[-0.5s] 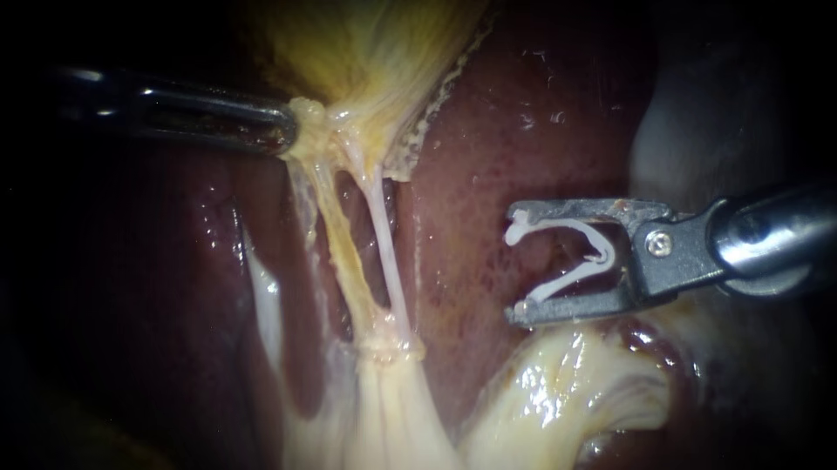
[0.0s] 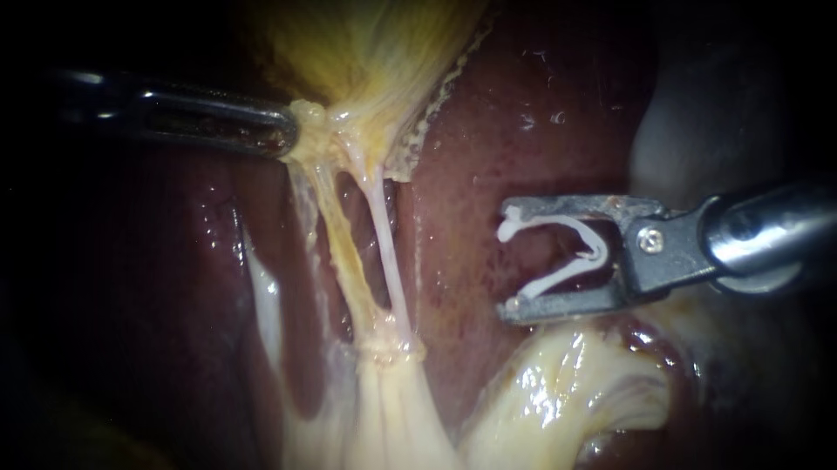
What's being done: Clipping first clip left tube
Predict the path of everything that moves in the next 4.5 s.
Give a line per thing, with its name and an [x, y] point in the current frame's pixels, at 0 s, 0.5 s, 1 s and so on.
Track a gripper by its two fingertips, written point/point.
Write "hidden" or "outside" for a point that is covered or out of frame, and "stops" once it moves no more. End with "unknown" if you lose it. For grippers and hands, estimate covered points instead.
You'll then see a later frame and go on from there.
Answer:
white surgical clip: [557, 255] [494, 283] [431, 312] [414, 313] [420, 296] [429, 282] [399, 278] [360, 325] [341, 341] [332, 346]
left gripper: [299, 128]/[297, 138] [304, 130]/[301, 141] [308, 133]/[305, 143] [311, 135]/[308, 146] [311, 137]/[309, 148] [314, 138]/[311, 149] [318, 141]/[315, 151] stops
right gripper: [504, 208]/[501, 312] [445, 241]/[438, 337] [387, 274]/[376, 362] [371, 280]/[364, 364] [378, 268]/[370, 346] [388, 252]/[381, 329] [366, 252]/[353, 326] [323, 301]/[317, 375] [300, 329]/[297, 378] [290, 342]/[288, 373]

